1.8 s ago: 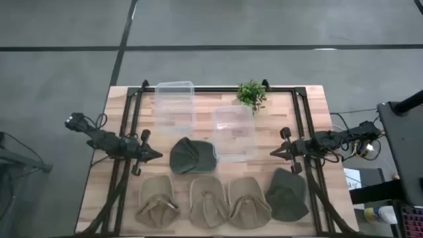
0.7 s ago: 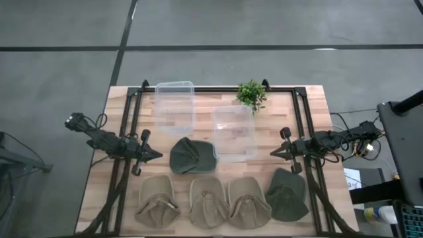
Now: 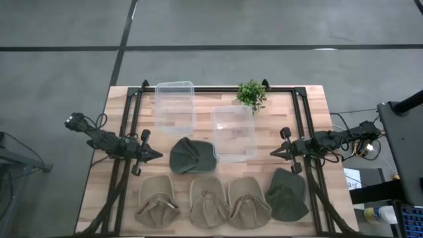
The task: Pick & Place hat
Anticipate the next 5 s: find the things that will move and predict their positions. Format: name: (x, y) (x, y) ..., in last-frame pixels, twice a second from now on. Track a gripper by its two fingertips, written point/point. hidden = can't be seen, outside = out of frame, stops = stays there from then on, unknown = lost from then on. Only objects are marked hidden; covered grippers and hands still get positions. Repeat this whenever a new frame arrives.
robot's right gripper: (270, 154)/(270, 154) (271, 154)/(271, 154) (273, 153)/(273, 153) (271, 170)/(269, 164) (273, 177)/(270, 171) (277, 177)/(275, 170) (277, 176)/(276, 170) (276, 174)/(275, 173) (280, 167)/(280, 167) (274, 175)/(272, 170) (272, 181)/(269, 173)

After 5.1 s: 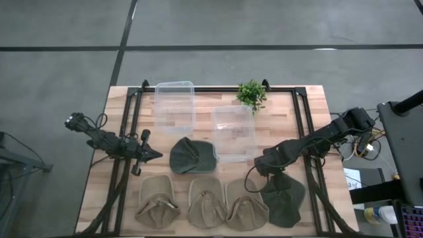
dark green cap: (283, 200) (283, 200) (282, 201) (288, 187) (286, 171) (283, 155) (281, 138) (278, 121) (275, 103) (251, 106) (233, 116)
robot's right gripper: (273, 181)/(270, 173) (273, 184)/(271, 178) (274, 182)/(274, 181) (285, 166)/(285, 166) (290, 155)/(290, 155) (295, 143)/(295, 143) (295, 134)/(295, 134) (296, 116)/(296, 116) (299, 104)/(299, 104) (276, 109)/(276, 109) (252, 121)/(252, 121)

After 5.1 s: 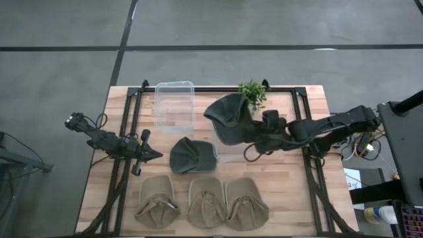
dark green cap: (230, 118) (228, 124) (231, 130) stops
dark green cap: (193, 156) (193, 156) (193, 156) (193, 156) (193, 156) (193, 156) (193, 156) (193, 156) (192, 154) (188, 149) (186, 155)
robot's right gripper: (251, 121)/(251, 121) (245, 128)/(248, 128) (239, 127)/(246, 123) (215, 159)/(217, 151) (192, 179)/(192, 172) (193, 179)/(193, 172) (198, 175)/(198, 170) (199, 174)/(199, 170) (199, 169)/(199, 169) (195, 164)/(195, 163) (195, 171)/(195, 171)

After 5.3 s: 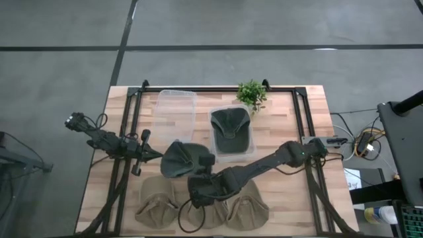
dark green cap: (185, 159) (184, 168) (185, 157) (212, 127) (229, 125) (236, 130) (240, 133) stops
clear plastic bin: (232, 133) (232, 133) (232, 133) (232, 133) (233, 132) (238, 131) (242, 131) stops
robot's right gripper: (196, 174)/(196, 174) (197, 182)/(197, 182) (192, 173)/(192, 172) (216, 139)/(216, 139) (227, 133)/(228, 133) (233, 138)/(233, 138) (226, 141)/(232, 138) (219, 151)/(222, 146) (234, 193)/(236, 189) (252, 200)/(256, 196) (263, 194)/(268, 190)

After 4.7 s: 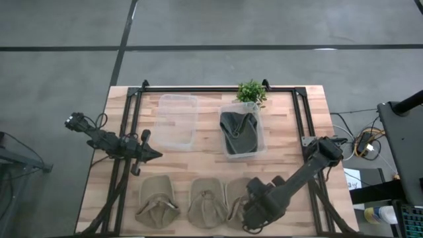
tan cap: (247, 205) (247, 205) (247, 205) (246, 204) (244, 199) (236, 191) (228, 179) (219, 168) (206, 155) (198, 142) (196, 136)
robot's left gripper: (162, 156)/(162, 156) (161, 155)/(161, 155) (162, 156)/(162, 156) (162, 156)/(162, 156) (162, 156)/(162, 156) (162, 156)/(162, 156) (162, 156)/(162, 156) (162, 149)/(162, 149) (159, 142)/(158, 146) (159, 136)/(157, 142) (160, 132)/(159, 139)
robot's right gripper: (260, 197)/(266, 193) (261, 196)/(266, 191) (258, 198)/(264, 193) (258, 197)/(263, 193) (259, 194)/(259, 193) (253, 187)/(253, 187) (248, 175)/(248, 175) (241, 163)/(241, 163) (226, 153)/(226, 153) (219, 139)/(219, 139) (215, 132)/(216, 132)

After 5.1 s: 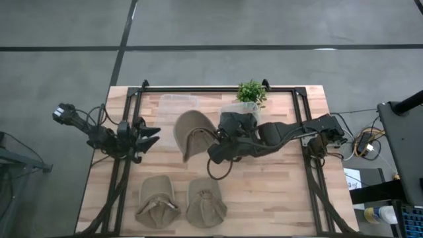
tan cap: (196, 135) (195, 130) (195, 129) (192, 127) (188, 125) (181, 120) (172, 115) (167, 113) (175, 122) (179, 125) (179, 127)
robot's left gripper: (162, 133)/(162, 140) (174, 132)/(175, 139) (177, 128)/(179, 136) (177, 127)/(178, 129) (169, 119)/(170, 119) (155, 106)/(155, 106) (147, 103)/(147, 103) (154, 109)/(155, 109) (164, 114)/(164, 115) (169, 118)/(170, 118) (168, 111)/(173, 114)
robot's right gripper: (215, 131)/(216, 131) (215, 126)/(215, 125) (215, 127)/(215, 126) (215, 127)/(215, 127) (213, 131)/(215, 128) (213, 144)/(216, 138) (215, 166)/(218, 159) (220, 175)/(222, 169) stops

